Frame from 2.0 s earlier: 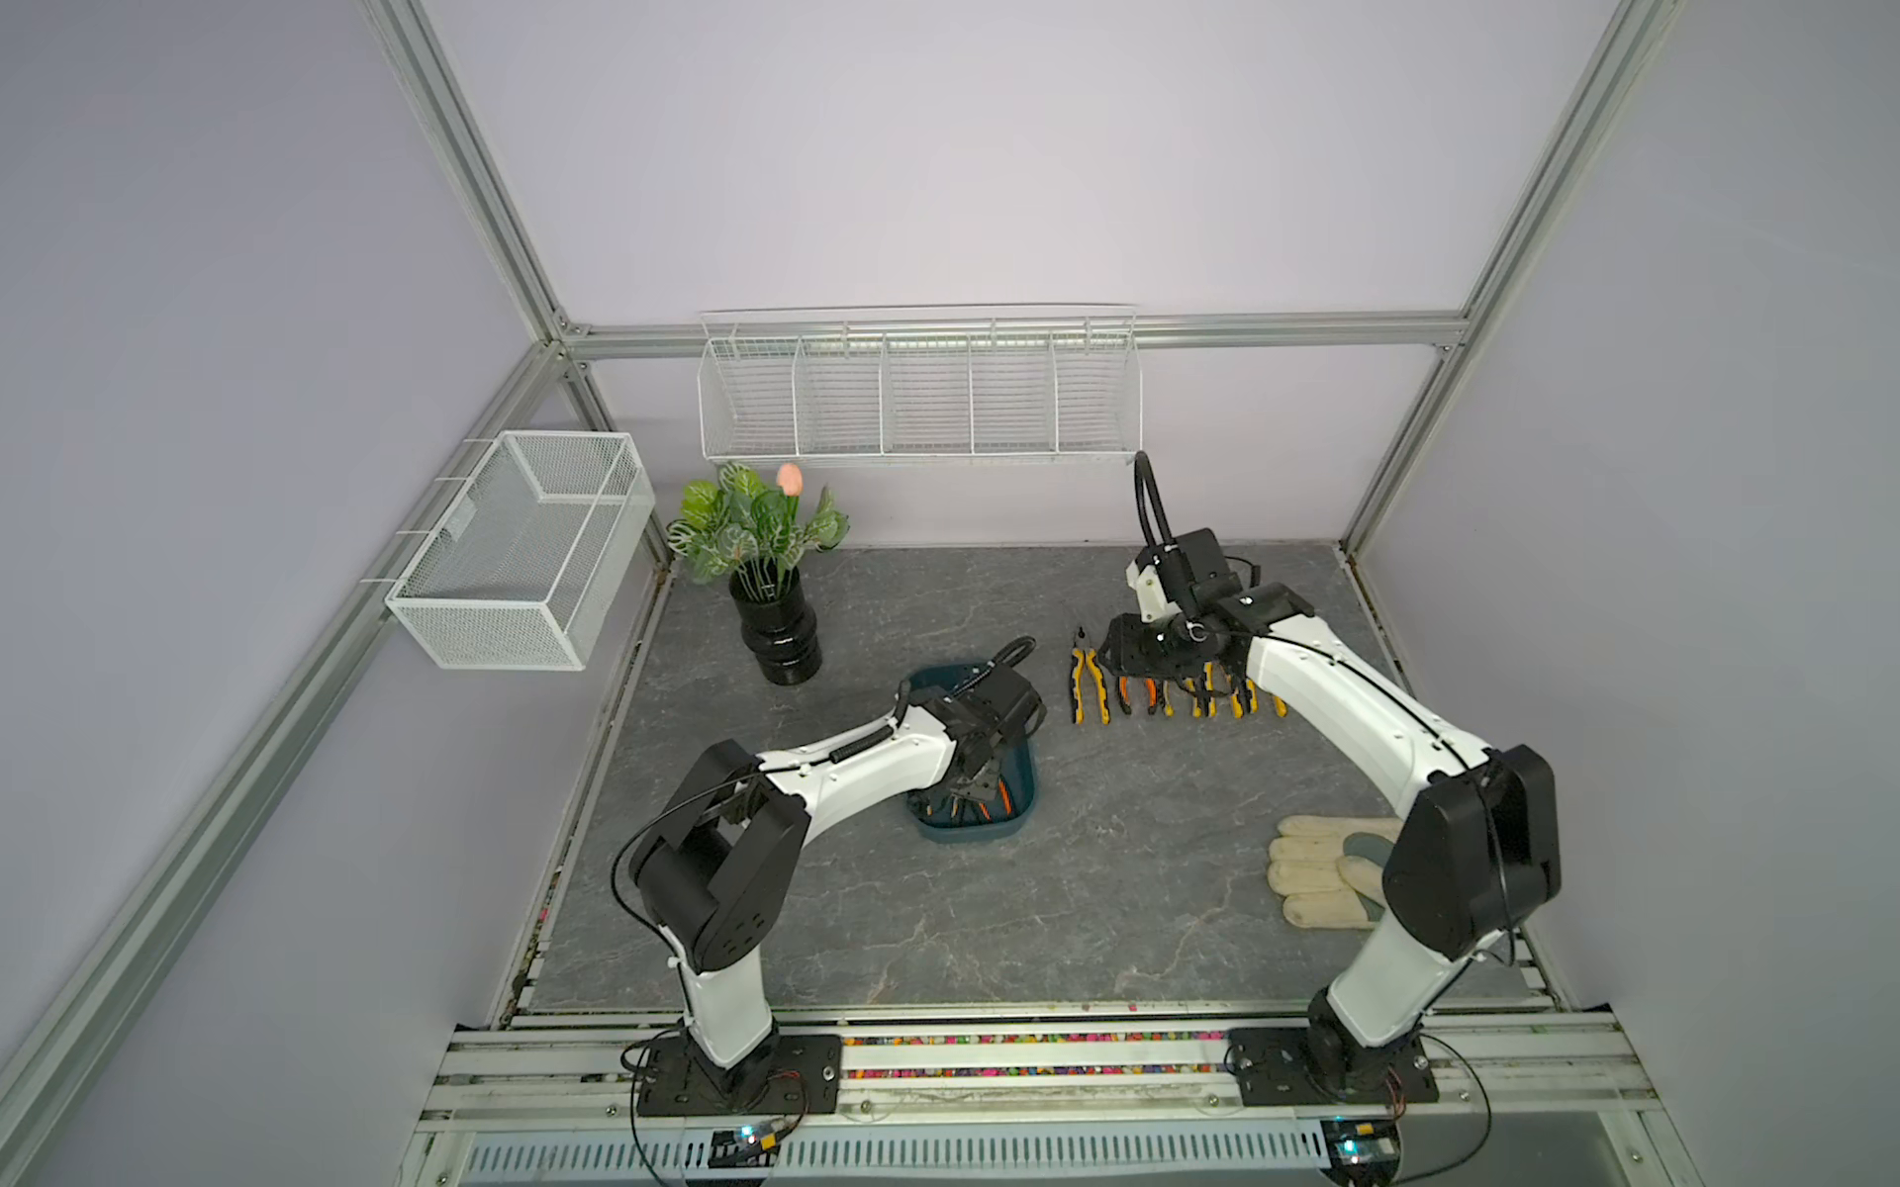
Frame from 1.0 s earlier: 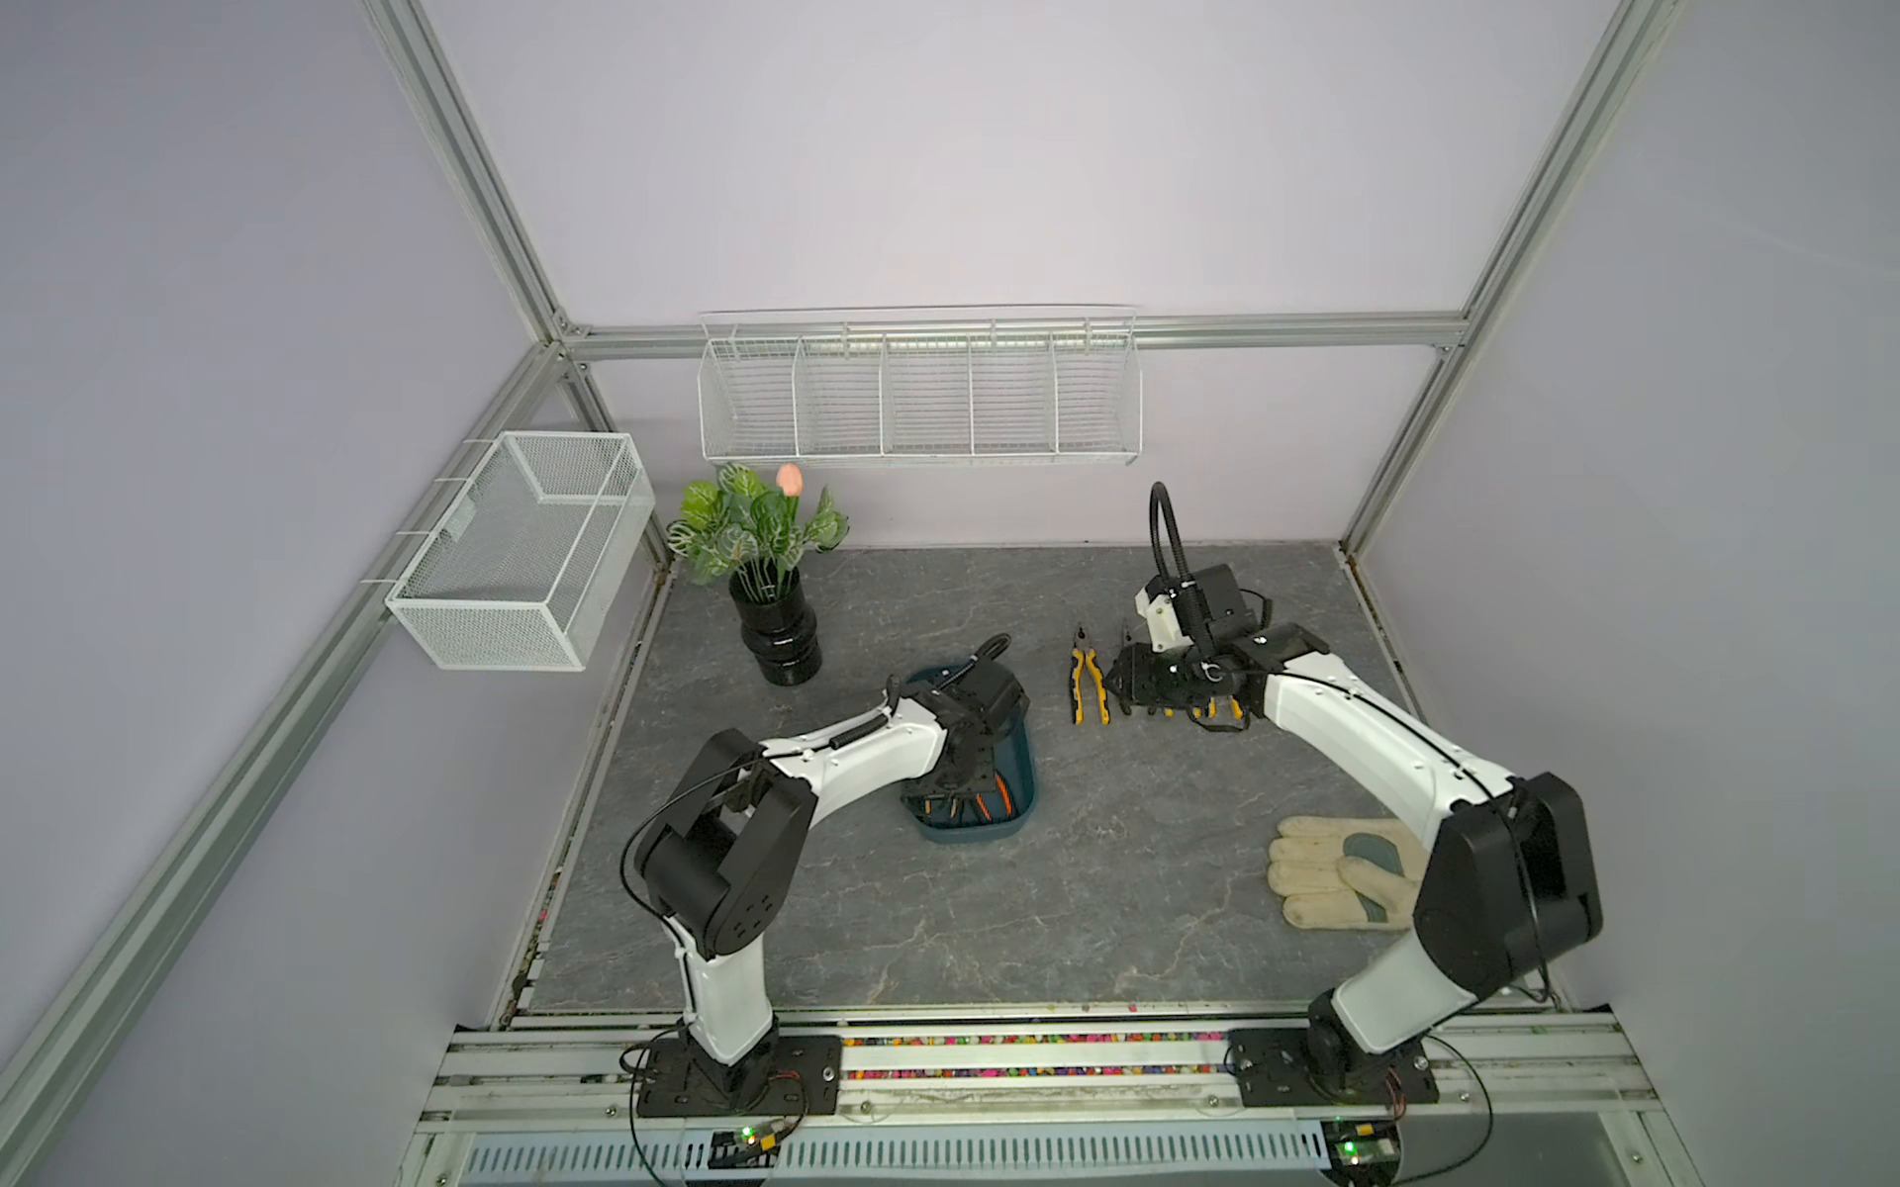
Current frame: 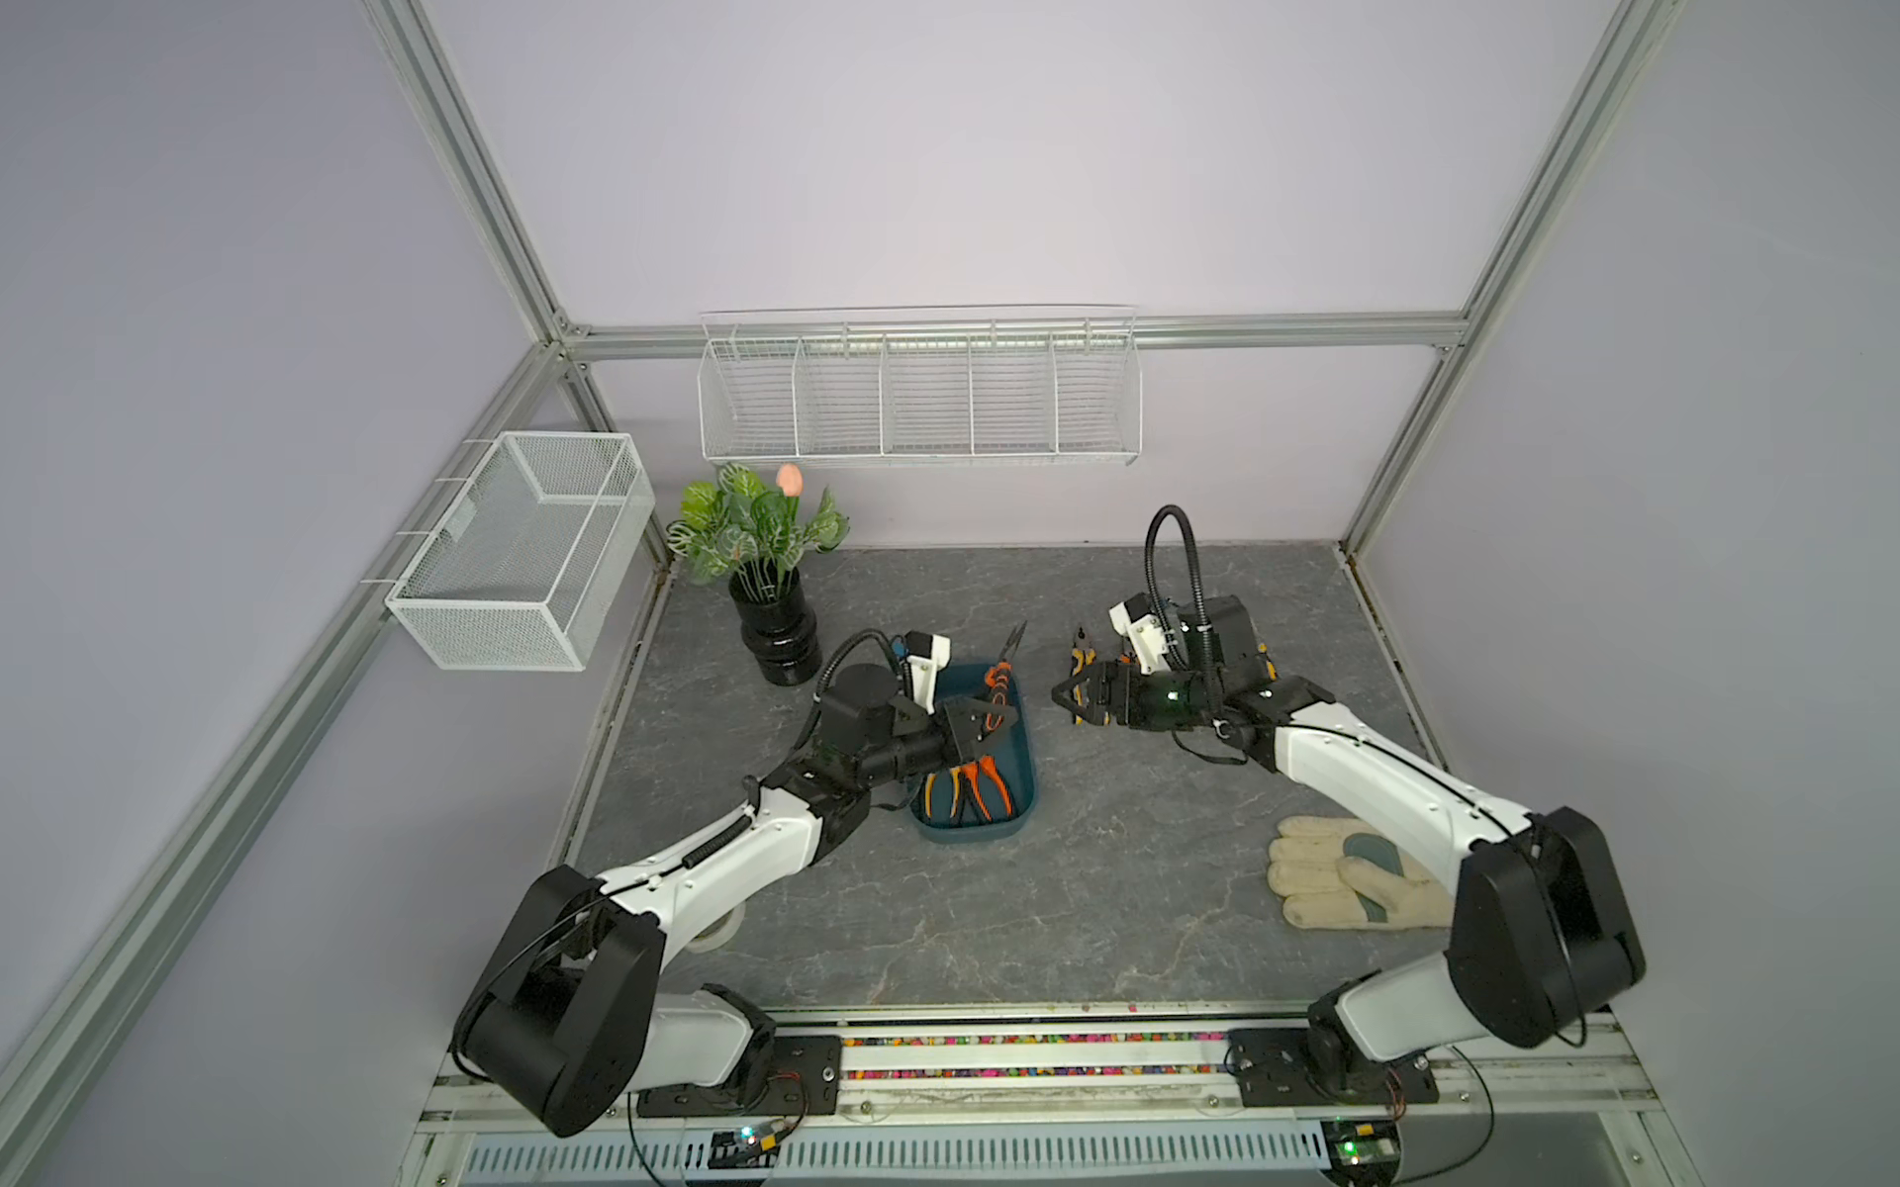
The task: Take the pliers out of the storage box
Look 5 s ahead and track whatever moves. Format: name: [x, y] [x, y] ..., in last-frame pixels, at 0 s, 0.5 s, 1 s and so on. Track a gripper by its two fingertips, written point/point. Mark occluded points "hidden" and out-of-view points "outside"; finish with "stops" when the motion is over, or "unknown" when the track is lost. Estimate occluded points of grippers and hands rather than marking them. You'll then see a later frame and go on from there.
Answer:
orange and grey long-nose pliers: [997, 683] [1037, 651] [1039, 655] [1039, 658] [1044, 661] [1048, 662] [1055, 666] [1094, 717] [1130, 778] [1109, 801] [1098, 780]
robot's left gripper: [1008, 718]/[1013, 716] [1046, 692]/[1047, 689] [1047, 688]/[1046, 685] [1047, 693]/[1047, 690] [1048, 697]/[1048, 694] [1049, 702]/[1049, 699] [1043, 713]/[1048, 702] [1009, 717]/[1033, 715] [956, 750]/[989, 746] stops
robot's right gripper: [1053, 695]/[1095, 702] [1056, 647]/[1072, 657] [1043, 615]/[1054, 627] [1037, 606]/[1040, 612] [1039, 619]/[1043, 626] [1047, 621]/[1048, 627] [1046, 629]/[1049, 633] [1112, 621]/[1122, 623] [1117, 743]/[1128, 744] [1091, 762]/[1103, 762] [1084, 748]/[1095, 749]

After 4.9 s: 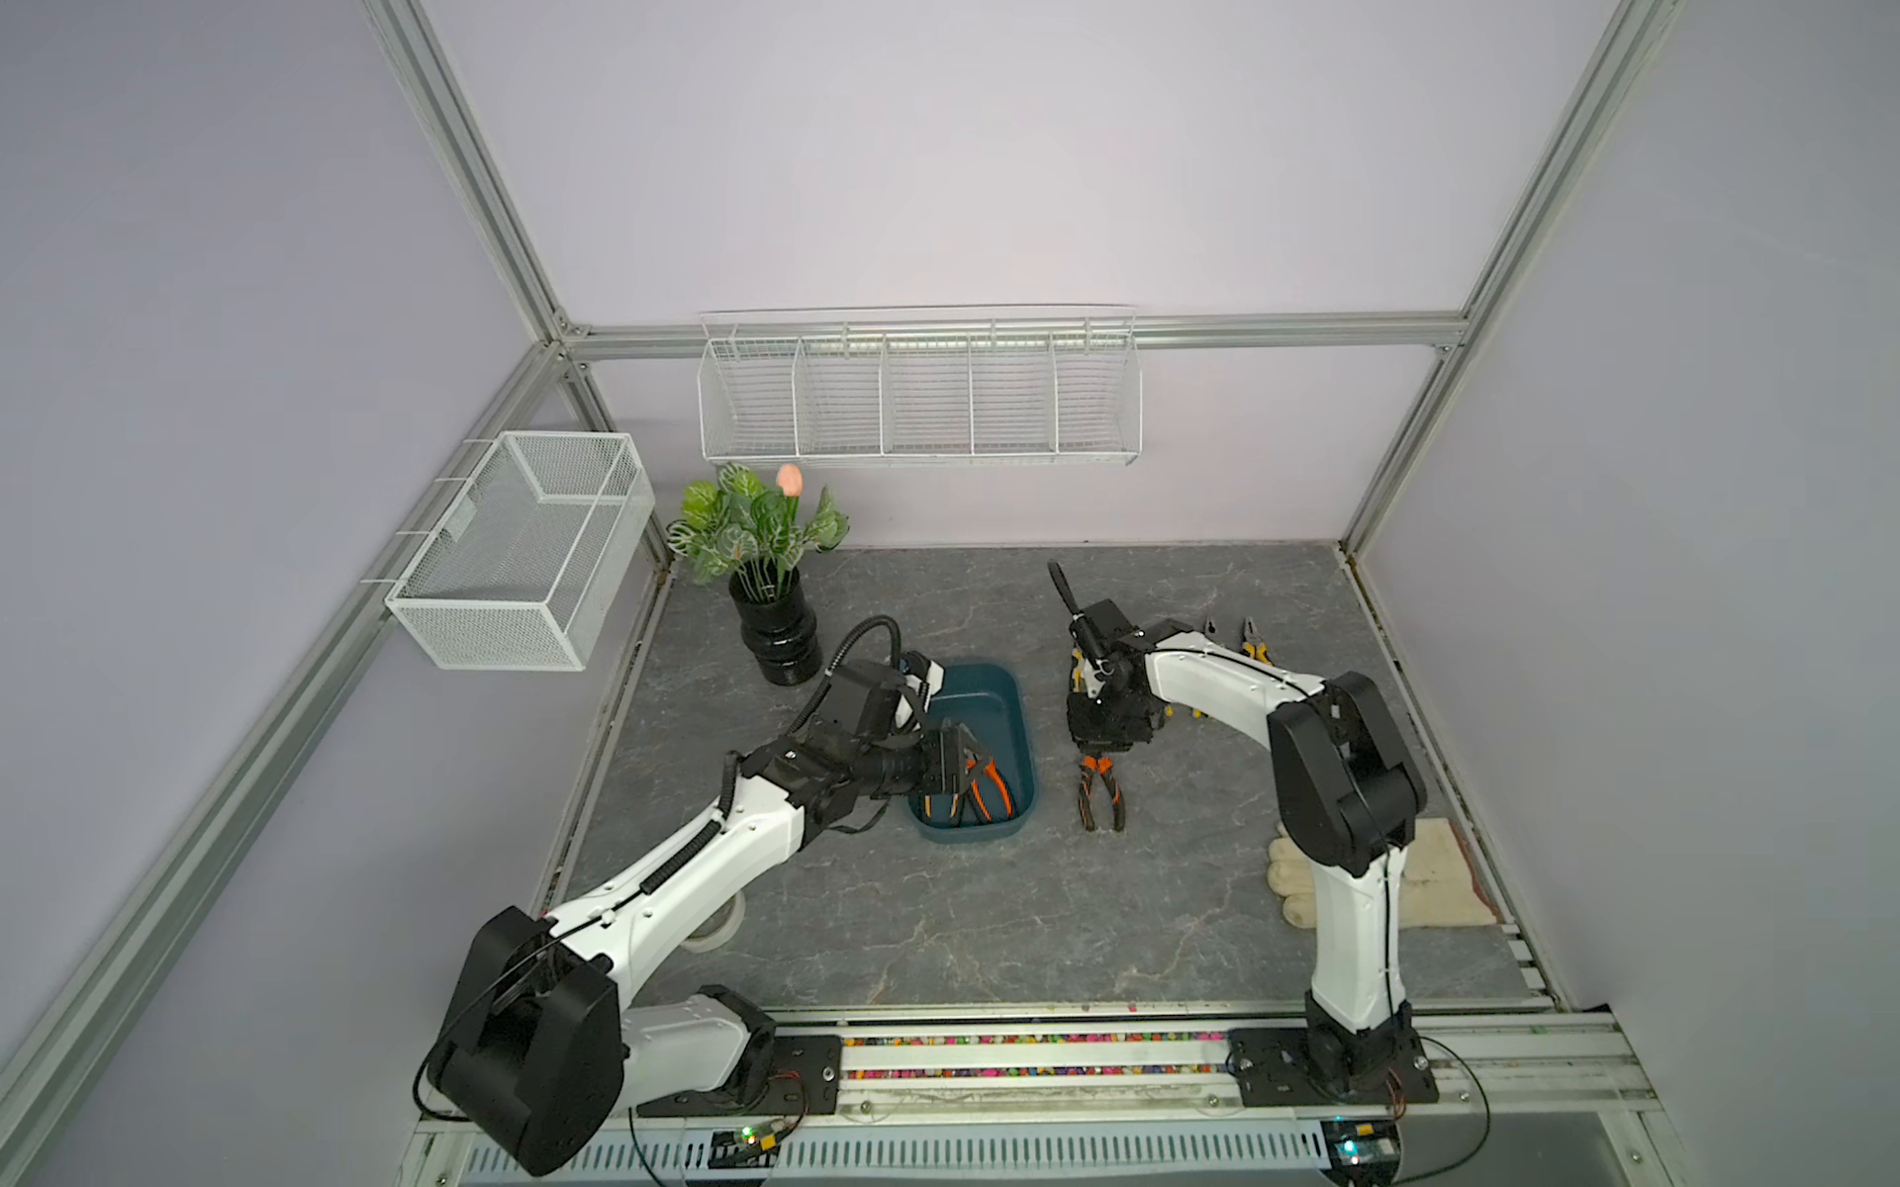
robot's left gripper: [952, 760]/[986, 758] [951, 762]/[986, 760] [950, 762]/[986, 760] [936, 762]/[972, 759] [941, 763]/[966, 766] [918, 780]/[949, 787] [930, 797]/[937, 798] [919, 787]/[927, 789] [931, 766]/[939, 767] [938, 774]/[946, 774] [952, 775]/[960, 775]
robot's right gripper: [1084, 748]/[1096, 748] [1086, 746]/[1105, 746] [1075, 739]/[1110, 739] [1106, 698]/[1143, 698] [1120, 759]/[1157, 757] [1125, 766]/[1162, 766] [1125, 766]/[1161, 765] [1122, 764]/[1158, 762] [1068, 730]/[1099, 728] [997, 707]/[1019, 712] [959, 696]/[977, 702]

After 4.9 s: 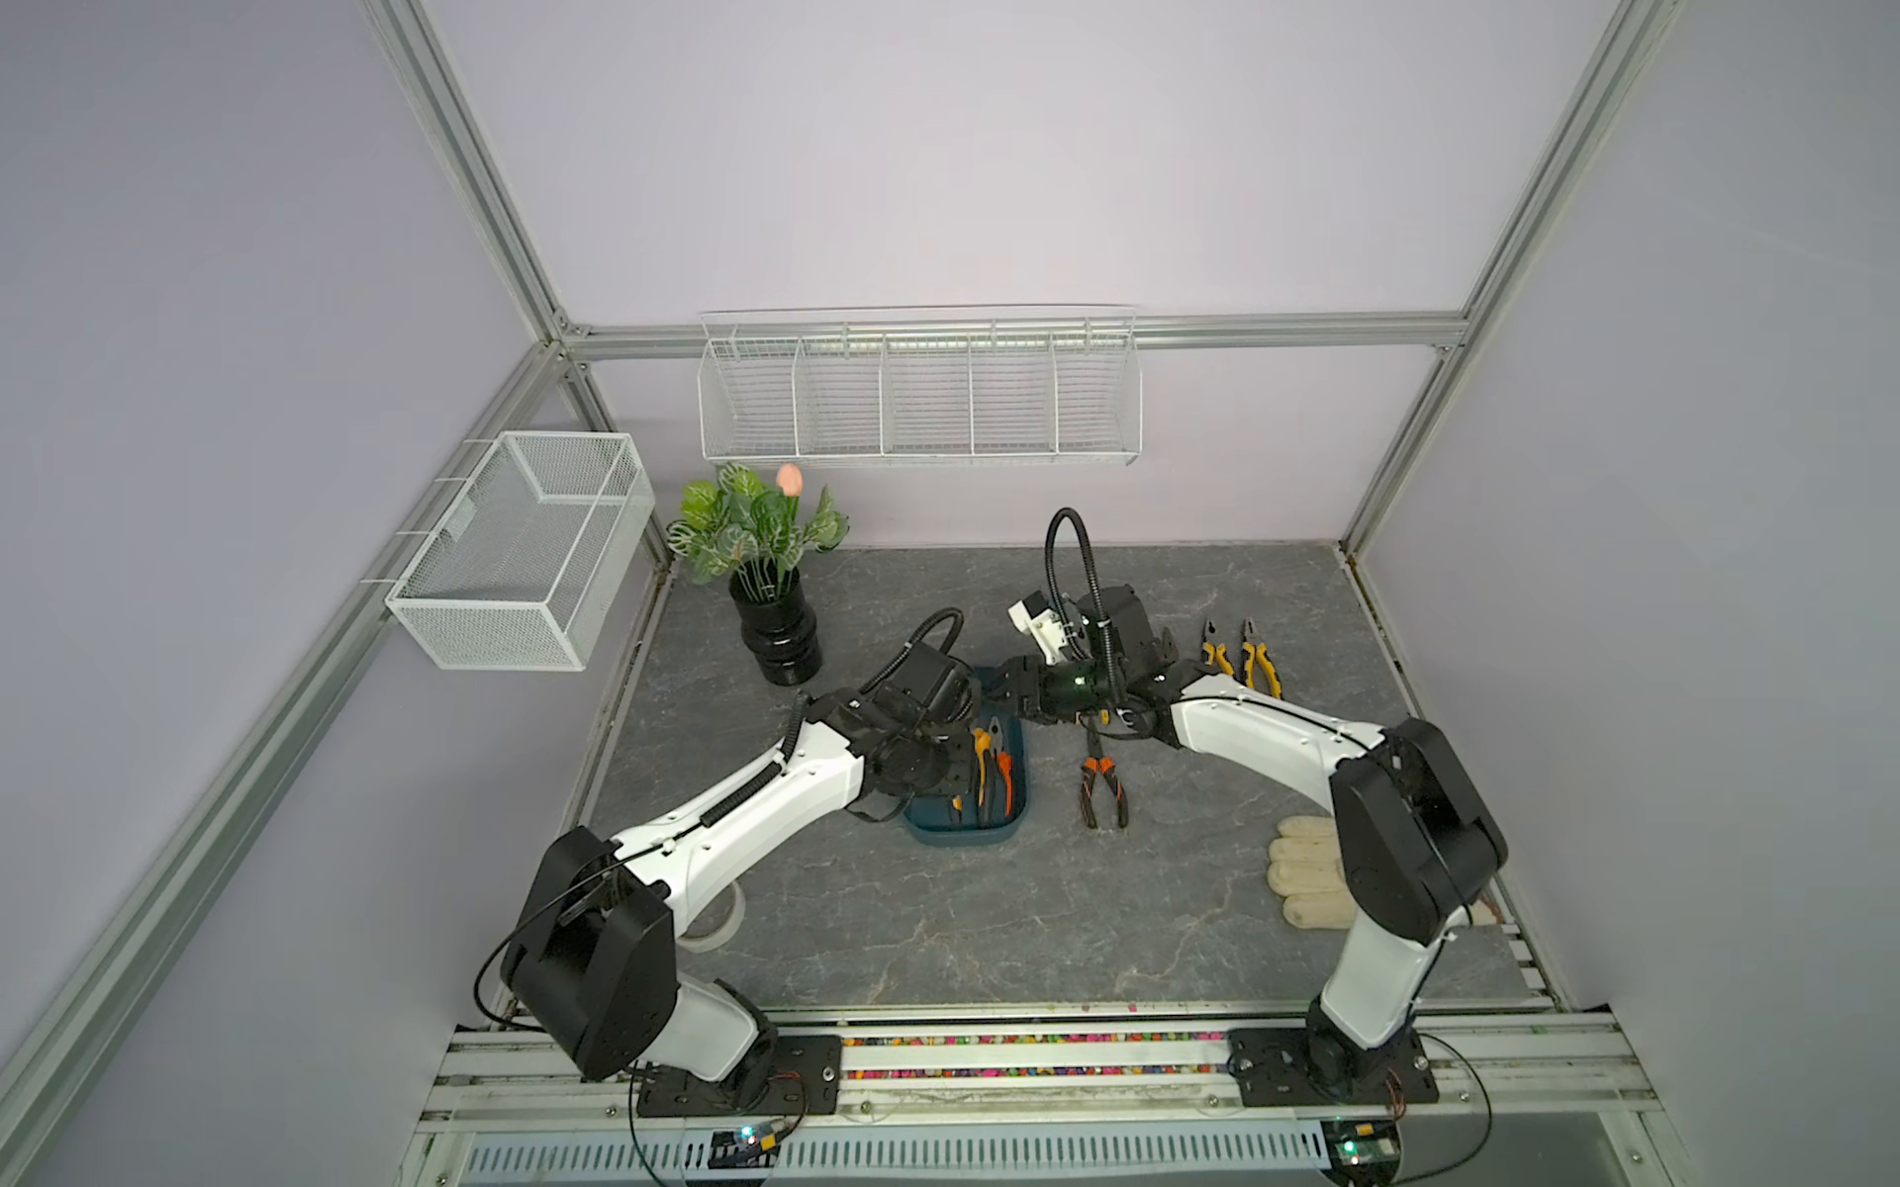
yellow and black pliers: [974, 760] [976, 757] [983, 757] [996, 731] [1004, 714] [1006, 714] [1003, 734] [985, 740] [968, 747] stops
robot's left gripper: [950, 775]/[958, 776] [953, 774]/[961, 774] [954, 769]/[988, 768] [972, 759]/[997, 757] [986, 737]/[998, 735] [990, 736]/[999, 733] [966, 763]/[978, 764] [921, 762]/[935, 764] stops
robot's right gripper: [967, 696]/[985, 702] [958, 708]/[964, 710] [961, 707]/[965, 709] [995, 660]/[997, 663] [996, 647]/[996, 650] [997, 645]/[997, 650] [1002, 648]/[1017, 658] [1004, 702]/[1031, 711] [960, 694]/[992, 700] [953, 705]/[988, 710] [947, 701]/[977, 706]

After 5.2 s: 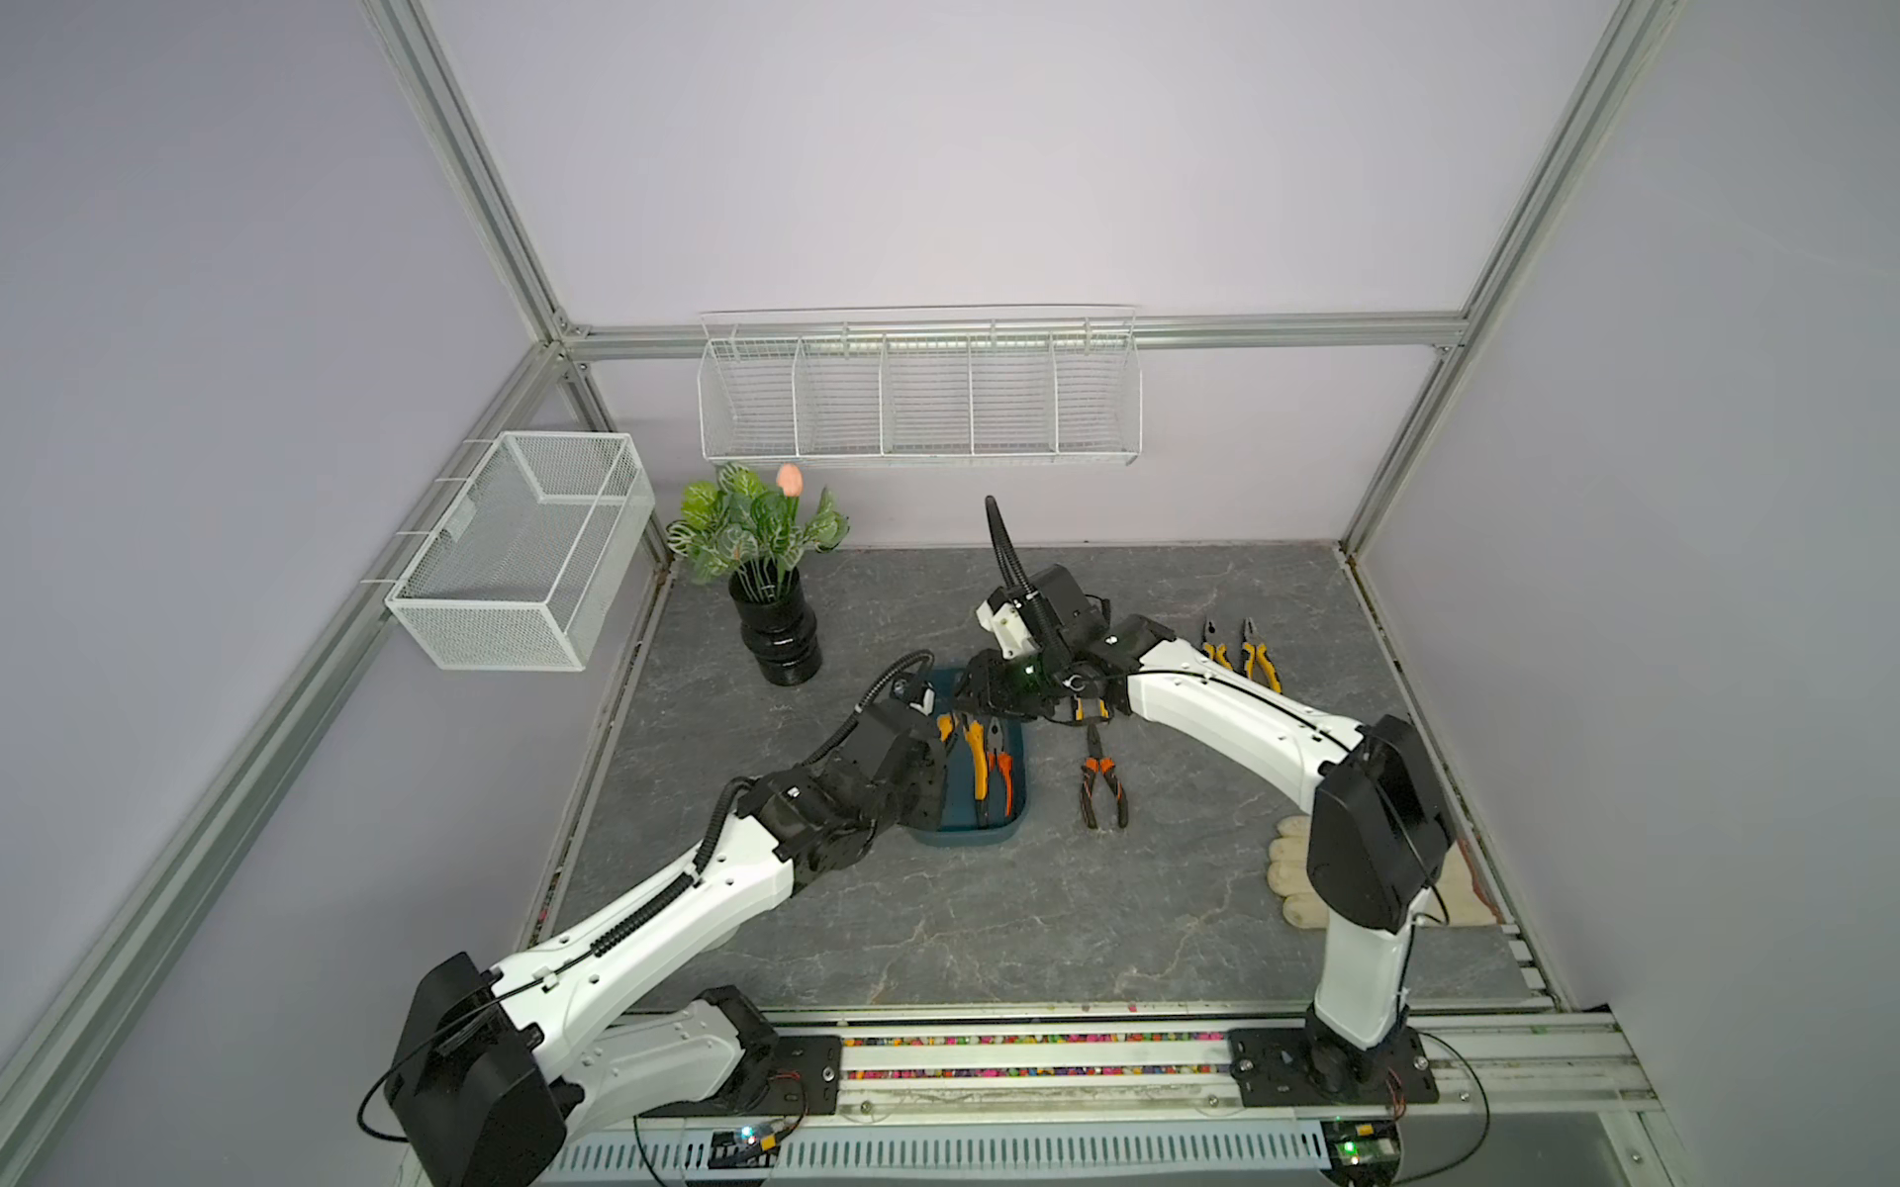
yellow and black pliers: [959, 745] [948, 745] [951, 744] [959, 743] [1016, 724] [1103, 715] [1144, 787] [1164, 813] [1164, 810] stops
robot's right gripper: [949, 703]/[972, 707] [946, 698]/[963, 701] [939, 701]/[957, 705] [944, 698]/[962, 700] [997, 680]/[1014, 681] [1127, 671]/[1145, 671] [1148, 768]/[1165, 767] stops

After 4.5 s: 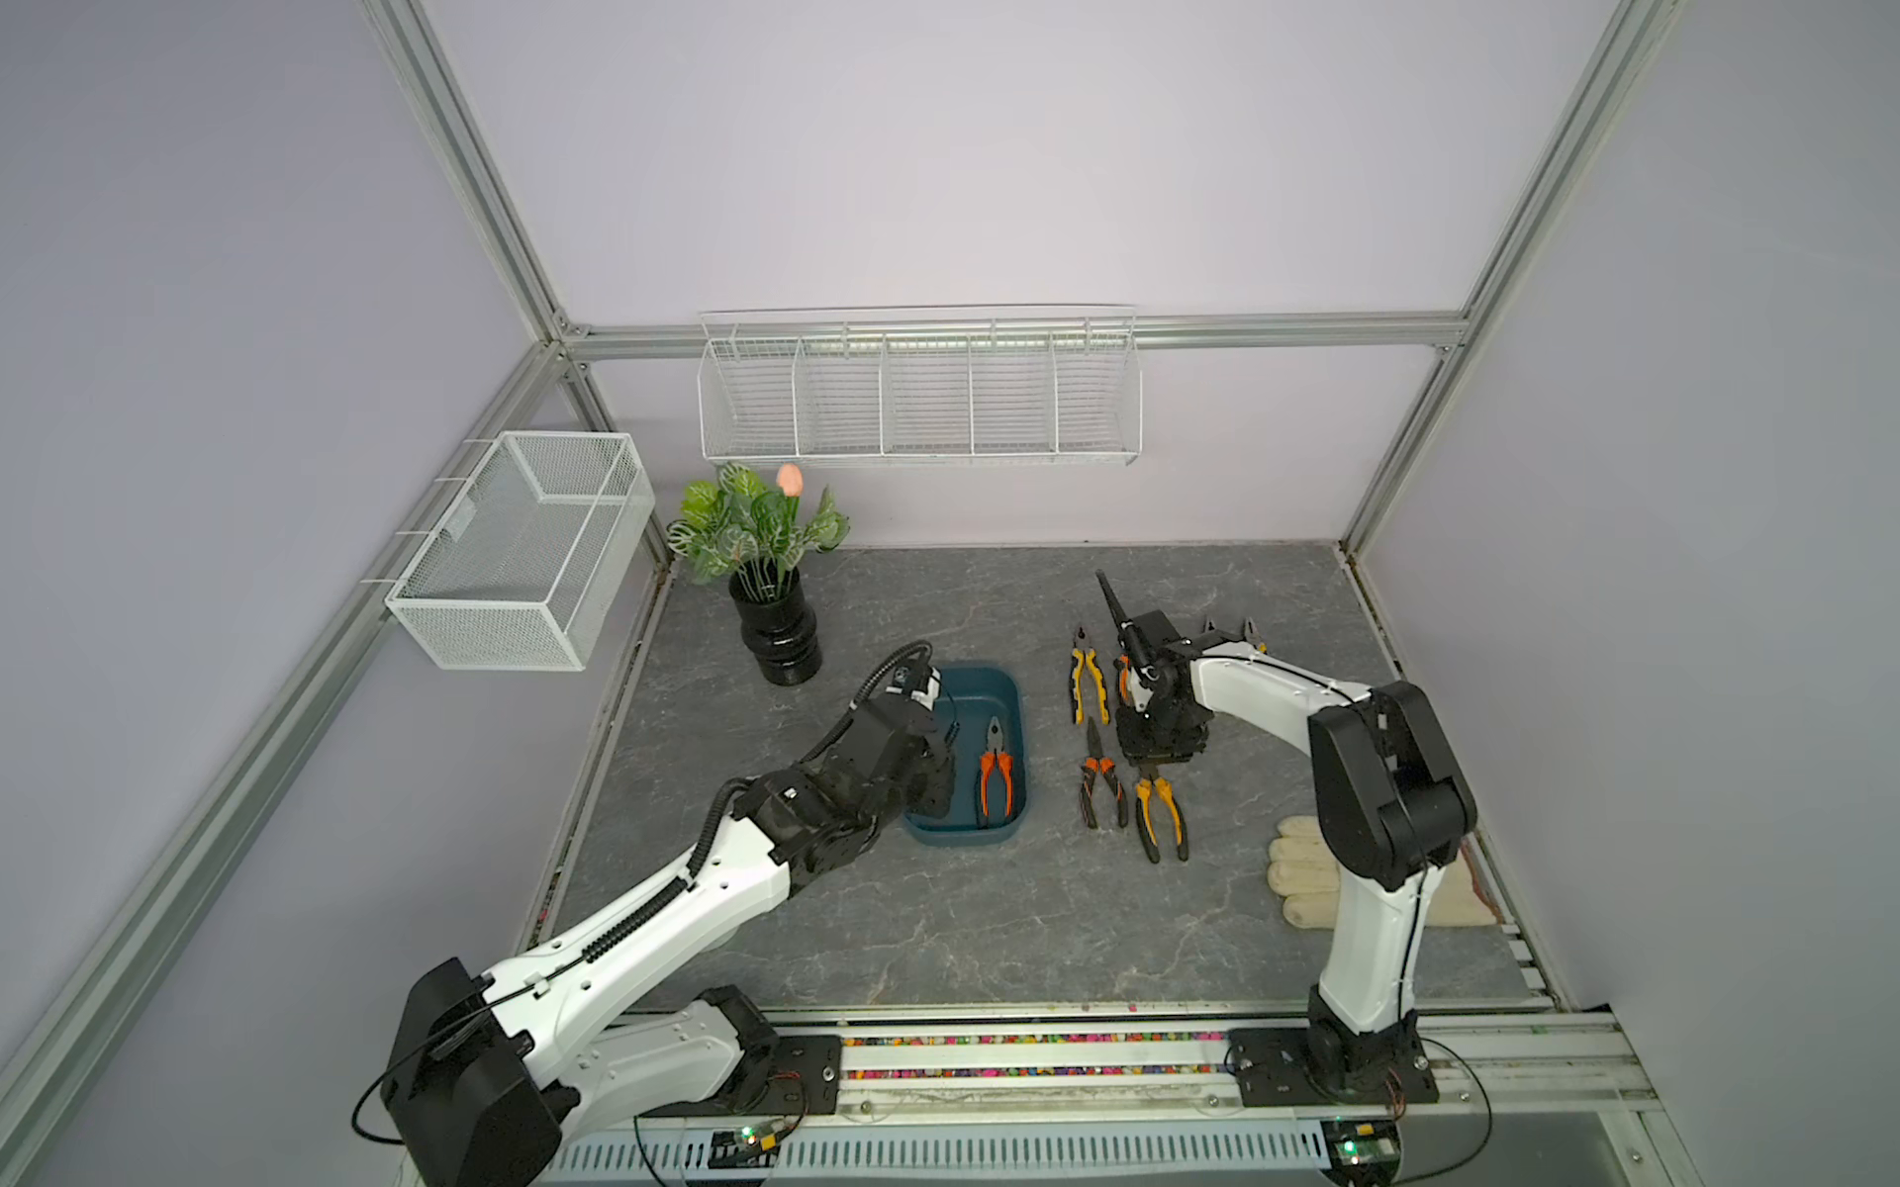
robot's left gripper: [922, 748]/[952, 754] [922, 748]/[952, 754] [922, 749]/[953, 756] [923, 753]/[954, 759] [926, 761]/[958, 769] [925, 769]/[963, 778] [940, 794]/[968, 802] [959, 789]/[994, 795] stops
robot's right gripper: [1131, 762]/[1155, 760] [1135, 762]/[1153, 761] [1131, 742]/[1148, 742] [1135, 737]/[1152, 736] [1130, 736]/[1158, 735] [1134, 695]/[1169, 695] [1155, 718]/[1192, 718] [1150, 727]/[1187, 727] stops

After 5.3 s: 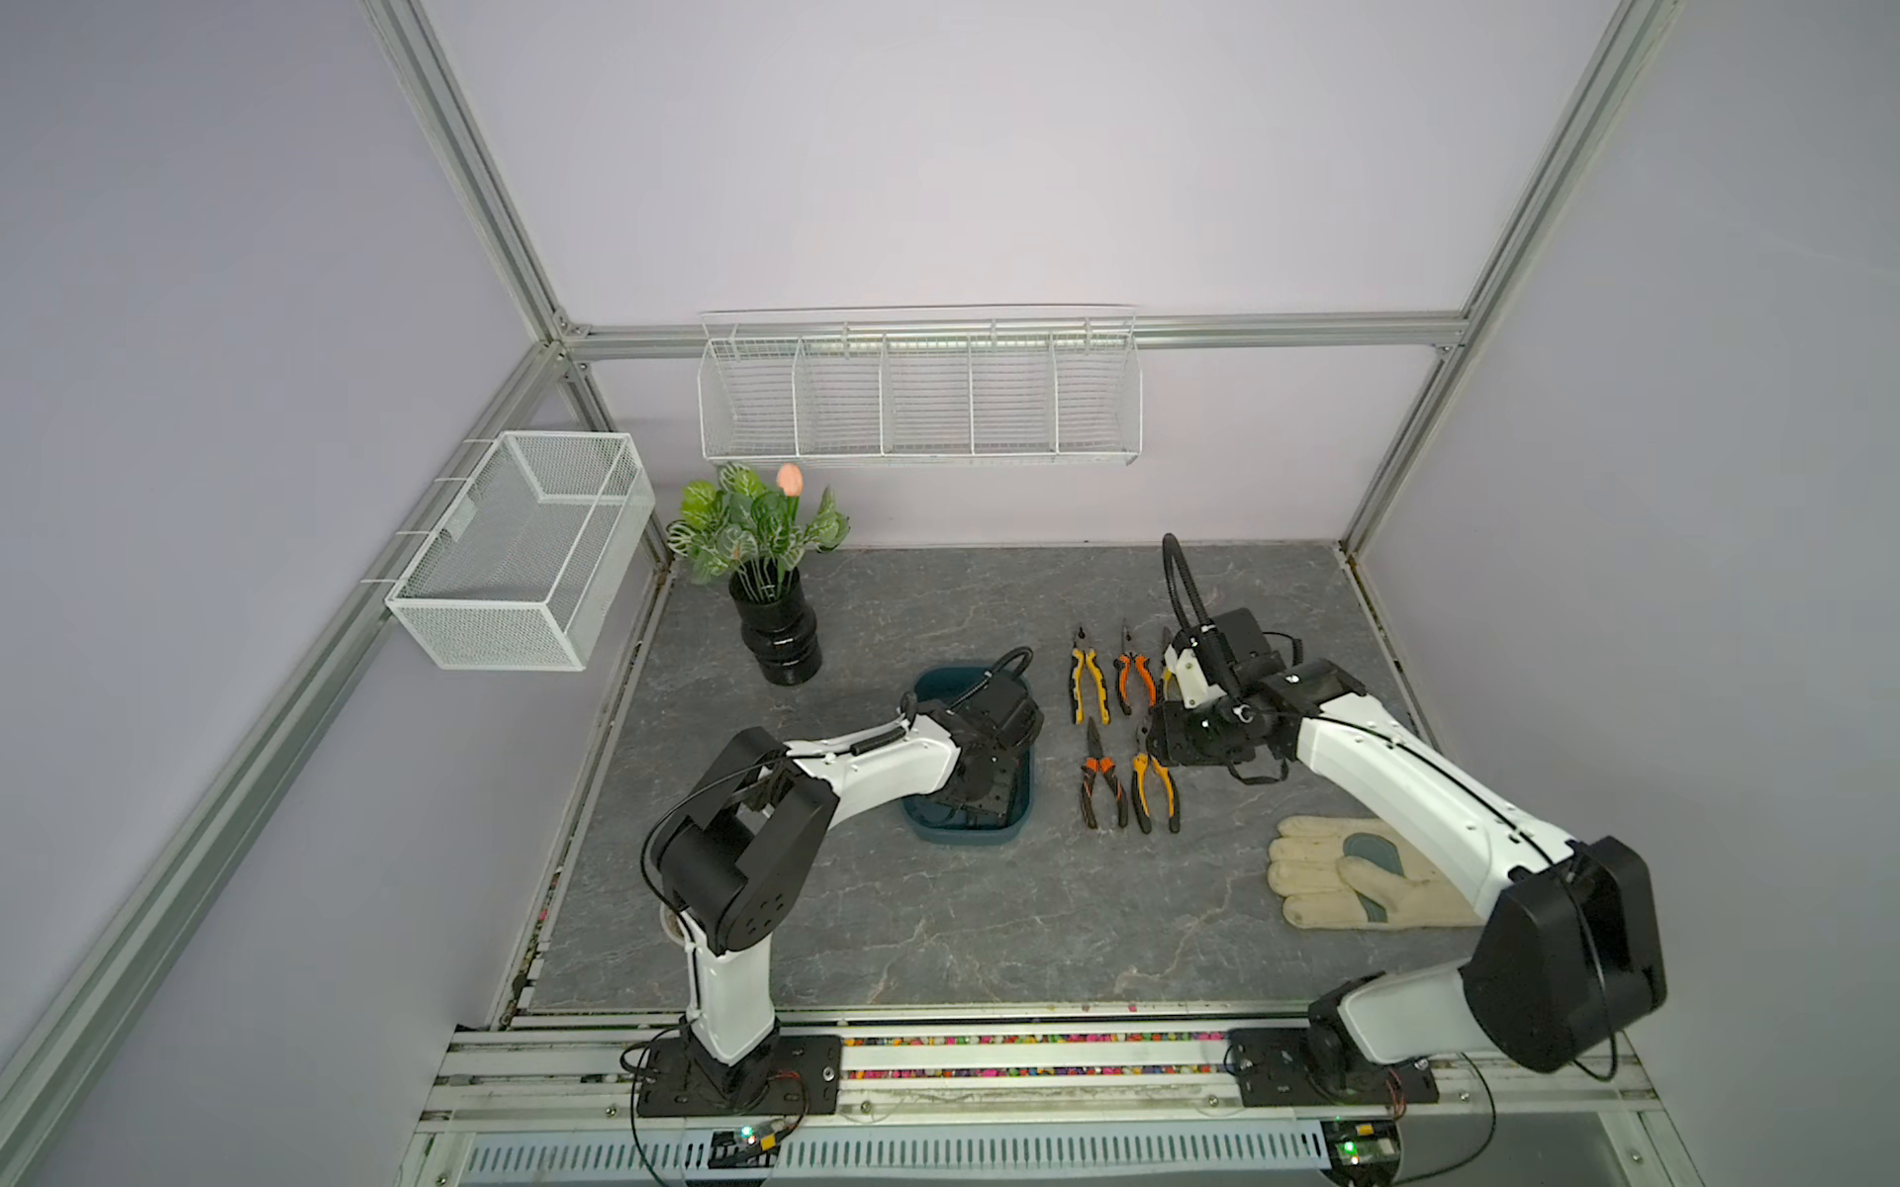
orange and black pliers: [989, 775] [989, 775] hidden hidden [976, 745] [1045, 734] [1060, 725] stops
robot's left gripper: [974, 792]/[982, 794] [964, 791]/[973, 793] [929, 783]/[937, 784] [897, 785]/[906, 785] [948, 754]/[957, 755] [1039, 755]/[1045, 755] [1058, 742]/[1061, 742] stops
robot's right gripper: [1148, 746]/[1183, 746] [1149, 756]/[1184, 755] [1148, 760]/[1183, 760] [1146, 760]/[1181, 760] [1114, 742]/[1144, 740] [1065, 718]/[1086, 711] [1084, 689]/[1100, 684] [1080, 671]/[1082, 667] [1077, 664]/[1078, 663] [1074, 654]/[1073, 656] [1058, 667]/[1060, 667]

